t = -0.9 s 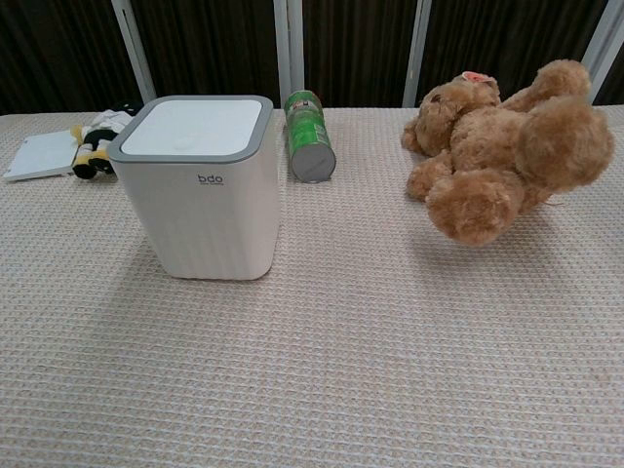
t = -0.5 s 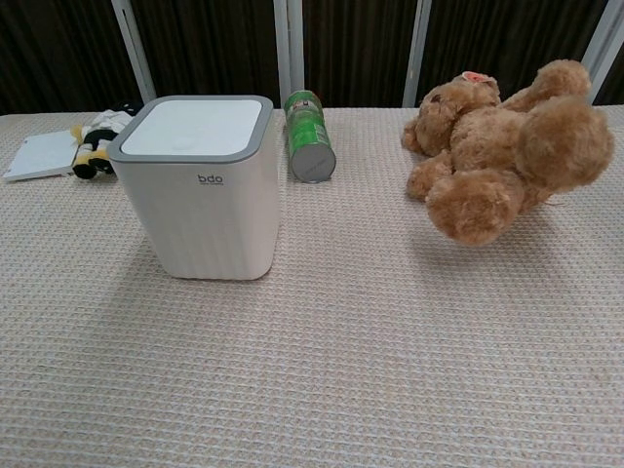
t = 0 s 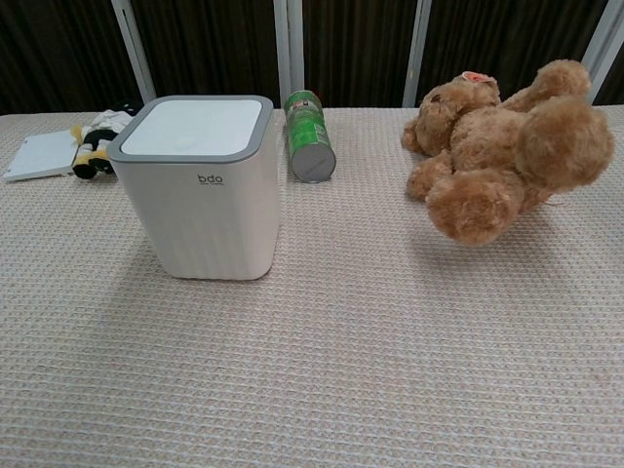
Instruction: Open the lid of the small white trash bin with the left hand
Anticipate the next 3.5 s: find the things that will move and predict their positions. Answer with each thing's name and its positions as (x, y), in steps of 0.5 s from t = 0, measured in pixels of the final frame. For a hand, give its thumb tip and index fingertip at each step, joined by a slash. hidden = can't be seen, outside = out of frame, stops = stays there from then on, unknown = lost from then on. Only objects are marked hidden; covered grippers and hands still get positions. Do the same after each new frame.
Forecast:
small white trash bin: (201, 183) (201, 183) (201, 183) (201, 183) (202, 184) (201, 184) (201, 156) (201, 155)
left robot hand: outside outside outside (98, 163)/(167, 122) (124, 184)/(192, 143) (113, 181)/(182, 136) (2, 127)/(39, 68) outside

